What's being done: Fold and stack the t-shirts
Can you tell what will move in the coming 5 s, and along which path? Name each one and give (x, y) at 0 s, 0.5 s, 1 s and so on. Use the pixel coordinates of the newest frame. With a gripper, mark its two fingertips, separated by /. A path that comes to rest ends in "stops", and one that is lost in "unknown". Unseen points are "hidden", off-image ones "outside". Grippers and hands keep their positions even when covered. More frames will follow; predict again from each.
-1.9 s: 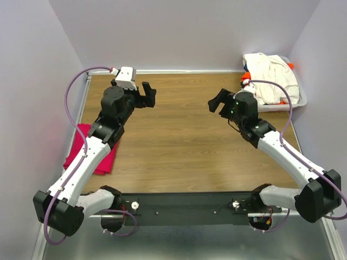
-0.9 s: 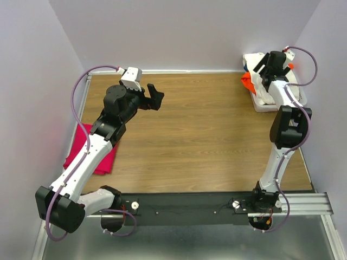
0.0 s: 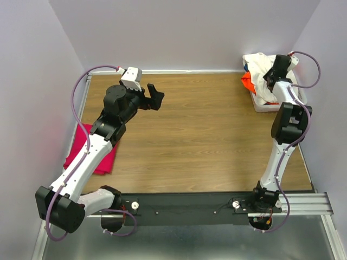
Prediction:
white t-shirt: (272, 78) (261, 69) (230, 58) (195, 108) (188, 121) (188, 121) (186, 121) (184, 121) stops
robot's left gripper: (146, 90)/(164, 94) (146, 90)/(164, 93) (146, 90)/(163, 93) (145, 94)/(162, 96) (154, 131)/(168, 131) (140, 117)/(154, 113) (139, 113)/(152, 110) (131, 103)/(145, 100) (122, 105)/(137, 100) (114, 98)/(128, 92) (115, 96)/(129, 91)
robot's right gripper: (269, 77)/(269, 77) (282, 50)/(282, 50) (251, 30)/(251, 30) (205, 93)/(215, 97) (182, 136)/(189, 135) (171, 151)/(177, 148) (172, 150)/(172, 150) (146, 94)/(146, 94) (169, 67)/(169, 67) (151, 141)/(155, 139) (152, 153)/(160, 148)

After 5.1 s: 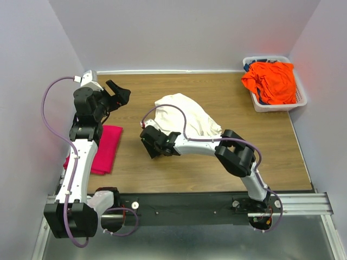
white t-shirt: (183, 121) (185, 118) (180, 112) (180, 108) (183, 108) (184, 110) (185, 112) (187, 119) (185, 122) (184, 122) (180, 121)
robot's left gripper: (115, 96)/(129, 91) (118, 96)/(131, 91) (124, 104)/(135, 100) (138, 114)/(149, 111) (168, 131)/(178, 132) (176, 129)/(189, 129) (179, 121)/(193, 121) (168, 96)/(185, 95) (164, 93)/(182, 93) (170, 91)/(170, 91) (153, 91)/(153, 91)
robot's right gripper: (152, 152)/(159, 148) (160, 134)/(160, 134) (161, 49)/(161, 49) (193, 28)/(193, 28) (196, 38)/(196, 38) (196, 41)/(196, 41) (196, 48)/(196, 48) (187, 69)/(187, 69) (166, 84)/(166, 84) (164, 87)/(164, 87) (191, 88)/(205, 89)

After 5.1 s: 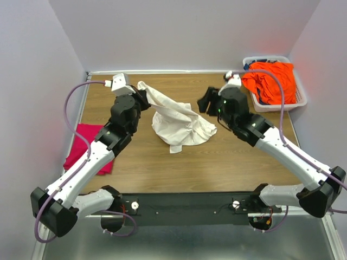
white t-shirt: (179, 121) (175, 121) (173, 120) (175, 118) (177, 106) (185, 94) (198, 109) (198, 119) stops
robot's left gripper: (145, 91)/(145, 91) (134, 93)/(134, 93) (127, 92)/(127, 92) (113, 87)/(113, 87) (112, 77)/(112, 77) (95, 28)/(95, 28) (118, 99)/(126, 95) (127, 123)/(130, 121) (127, 128)/(130, 125) (127, 125)/(130, 121) (128, 124)/(129, 123)
robot's right gripper: (198, 101)/(210, 102) (203, 135)/(213, 136) (207, 134)/(207, 134) (230, 93)/(230, 93) (240, 71)/(240, 71) (254, 28)/(254, 28) (233, 78)/(241, 81) (233, 116)/(246, 122) (227, 143)/(237, 150) (226, 147)/(235, 153) (226, 152)/(234, 159)

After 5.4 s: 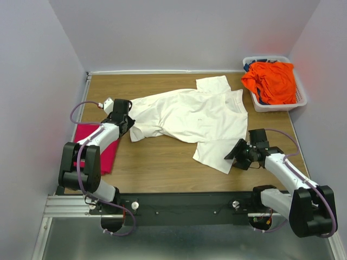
white t-shirt: (198, 119) (196, 116) (193, 113) (198, 106) (223, 74) (226, 100) (226, 101) (223, 98) (205, 108) (196, 122) (196, 122)
robot's left gripper: (128, 124)/(130, 123) (131, 122)/(131, 122) (133, 120)/(133, 120) (125, 98)/(125, 98) (103, 27)/(103, 27) (142, 108)/(142, 108) (171, 97)/(177, 96) (178, 97)/(183, 97) (174, 99)/(180, 98) (160, 122)/(167, 120) (170, 118)/(175, 116)
robot's right gripper: (226, 158)/(233, 165) (229, 155)/(229, 155) (251, 122)/(251, 122) (258, 72)/(258, 72) (262, 19)/(262, 19) (245, 124)/(245, 124) (239, 119)/(239, 119) (230, 96)/(230, 96) (204, 113)/(204, 113) (199, 125)/(199, 125) (199, 125)/(199, 125)

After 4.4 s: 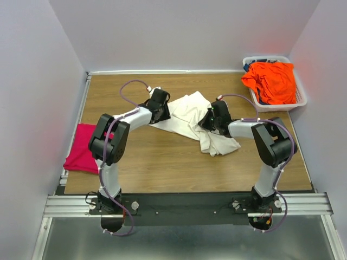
white t-shirt: (196, 122) (196, 122) (196, 122) (196, 122) (195, 122) (187, 110) (185, 96) (194, 103) (190, 89) (186, 60) (189, 73)
robot's left gripper: (162, 118)/(168, 117) (169, 118)/(174, 115) (172, 116)/(177, 114) (174, 114)/(177, 113) (176, 107)/(176, 107) (138, 78)/(138, 78) (99, 66)/(99, 66) (97, 55)/(97, 55) (123, 41)/(123, 41) (99, 14)/(99, 14) (118, 84)/(118, 84)
robot's right gripper: (199, 125)/(199, 125) (199, 125)/(199, 125) (199, 125)/(199, 125) (199, 125)/(199, 125) (206, 128)/(206, 128) (236, 99)/(236, 99) (271, 71)/(271, 71) (293, 36)/(293, 36) (234, 30)/(234, 30) (260, 3)/(260, 3) (242, 84)/(242, 84)

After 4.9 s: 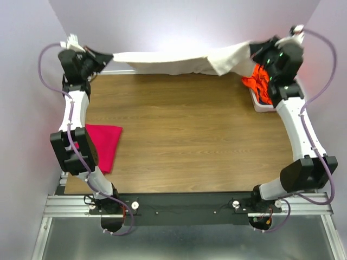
white t-shirt: (190, 61) (187, 106) (186, 110) (184, 114) (184, 115) (185, 116) (184, 116) (184, 114) (185, 111) (185, 109) (185, 108)
robot's left gripper: (112, 55)/(112, 55) (118, 114)/(118, 114) (110, 132)/(110, 132) (110, 142)/(110, 142) (120, 141)/(120, 141) (114, 143)/(114, 143) (108, 147)/(108, 147) (109, 138)/(109, 138) (120, 135)/(120, 135) (117, 122)/(117, 122) (112, 123)/(112, 123)
robot's right gripper: (251, 44)/(251, 44) (241, 121)/(241, 121) (235, 150)/(235, 150) (240, 153)/(240, 153) (248, 147)/(248, 147) (242, 144)/(242, 144) (239, 145)/(239, 145) (240, 144)/(240, 144) (240, 140)/(240, 140) (244, 121)/(244, 121) (247, 114)/(247, 114)

